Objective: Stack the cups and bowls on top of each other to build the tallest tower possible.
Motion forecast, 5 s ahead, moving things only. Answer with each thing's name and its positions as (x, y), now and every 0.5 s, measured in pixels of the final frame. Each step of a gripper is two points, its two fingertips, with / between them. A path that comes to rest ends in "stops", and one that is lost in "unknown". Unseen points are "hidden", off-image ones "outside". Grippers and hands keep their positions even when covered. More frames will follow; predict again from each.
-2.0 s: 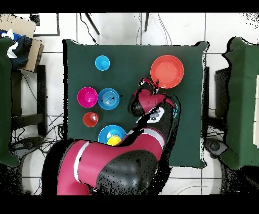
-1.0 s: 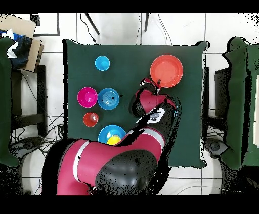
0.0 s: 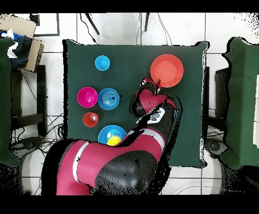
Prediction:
large red bowl: (167, 71) (168, 70) (168, 70) (168, 70) (169, 71) (172, 77) (172, 78) (171, 82) (171, 91) (172, 97) (170, 97)
gripper: (152, 74)/(159, 78) (152, 73)/(159, 77) (153, 72)/(159, 76) (153, 72)/(159, 76) (153, 73)/(159, 76) (157, 73)/(157, 73) (157, 71)/(157, 71) (158, 73)/(158, 73) (162, 82)/(162, 82) (162, 85)/(162, 85) (160, 85)/(160, 85)

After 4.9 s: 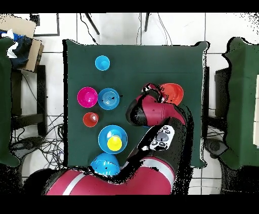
large red bowl: (170, 97) (170, 99) (166, 97) (163, 90) (163, 89) (163, 90) (163, 89) (157, 92) (151, 94) (148, 96) (152, 99)
gripper: (160, 85)/(160, 85) (161, 85)/(161, 85) (163, 83)/(163, 83) (160, 73)/(160, 73) (158, 73)/(158, 73) (158, 73)/(158, 73) (156, 73)/(156, 73) (150, 75)/(150, 75) (143, 79)/(143, 79) (142, 81)/(142, 81) (145, 83)/(145, 83)

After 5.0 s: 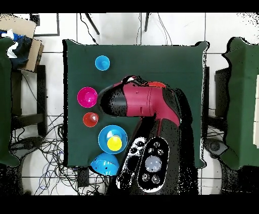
large red bowl: (152, 99) (150, 101) (146, 102) (145, 102) (145, 103) (146, 105) (146, 109) (147, 113) stops
gripper: (145, 83)/(145, 83) (143, 86)/(143, 86) (139, 86)/(139, 86) (136, 87)/(136, 87) (136, 87)/(136, 87) (139, 90)/(139, 90) (139, 94)/(139, 94) (139, 97)/(139, 97) (139, 98)/(139, 98) (141, 96)/(141, 96) (141, 96)/(141, 96)

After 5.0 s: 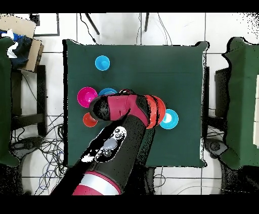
large red bowl: (148, 112) (150, 110) (148, 105) (149, 104) (145, 103) (145, 100) (146, 99) (148, 99) stops
gripper: (141, 96)/(141, 96) (142, 95)/(142, 95) (140, 90)/(140, 90) (141, 90)/(141, 90) (138, 89)/(138, 89) (138, 85)/(138, 85) (139, 84)/(139, 84) (142, 85)/(142, 85) stops

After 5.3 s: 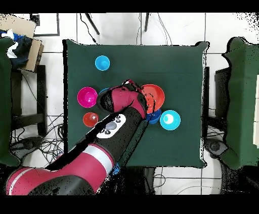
large red bowl: (149, 99) (146, 94) stops
gripper: (143, 85)/(143, 85) (140, 80)/(145, 86) (141, 77)/(146, 83) (140, 75)/(145, 81) (135, 78)/(140, 85) (129, 79)/(134, 86) (128, 81)/(133, 88) (128, 82)/(133, 89) (127, 85)/(133, 92) stops

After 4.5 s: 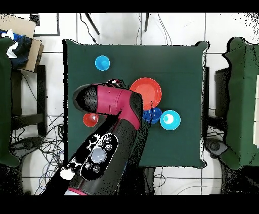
gripper: (127, 85)/(132, 92) (126, 84)/(131, 92) (125, 85)/(130, 92) (123, 83)/(128, 91) (115, 79)/(120, 87) (110, 79)/(115, 86) (111, 81)/(116, 87) (113, 81)/(117, 88) (116, 78)/(121, 85) (120, 74)/(125, 81) (121, 77)/(126, 84)

